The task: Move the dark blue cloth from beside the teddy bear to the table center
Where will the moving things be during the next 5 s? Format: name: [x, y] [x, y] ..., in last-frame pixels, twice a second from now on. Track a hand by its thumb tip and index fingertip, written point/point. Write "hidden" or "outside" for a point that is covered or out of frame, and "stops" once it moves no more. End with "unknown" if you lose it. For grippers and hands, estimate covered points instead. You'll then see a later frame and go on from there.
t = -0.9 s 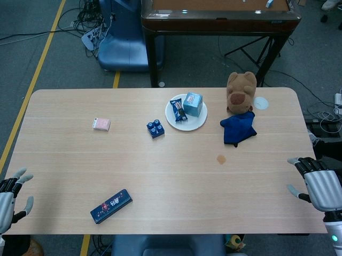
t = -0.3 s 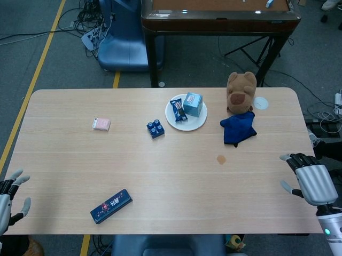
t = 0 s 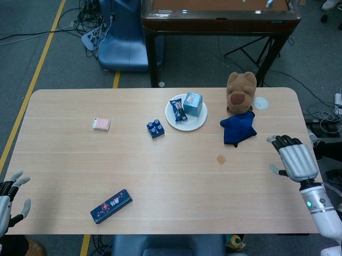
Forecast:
dark blue cloth: [238, 129] [238, 129] [238, 129] [239, 129] [238, 130] [229, 140] [242, 165] [236, 165] [235, 155] [235, 147] [221, 167]
left robot hand: [28, 200]/[29, 178] [25, 201]/[26, 179] [22, 201]/[23, 180] [21, 202]/[22, 180] [20, 202]/[21, 181] [23, 202]/[24, 180] stops
right robot hand: [270, 166]/[267, 140] [255, 147]/[252, 117] [249, 142]/[246, 114] [246, 142]/[244, 120] [239, 135]/[239, 123] [234, 141]/[233, 131] [248, 165]/[245, 154] [233, 167]/[230, 158] [232, 153]/[229, 144] [230, 147]/[227, 138] [216, 171]/[213, 162]

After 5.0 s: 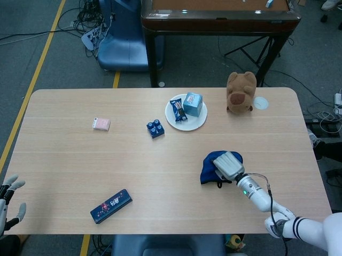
dark blue cloth: [221, 167] [230, 162] [238, 153] [235, 154] [220, 174] [227, 165] [225, 138] [217, 140] [195, 178] [191, 188] [191, 189]
right robot hand: [216, 171]/[213, 162] [229, 162]/[227, 153] [239, 152]/[237, 143] [229, 158]/[227, 149] [217, 181]/[215, 172] [229, 166]/[225, 157] [232, 137]/[230, 128] [221, 140]/[217, 129] [201, 176]/[195, 166] [202, 195]/[184, 172] [216, 187]/[199, 158]

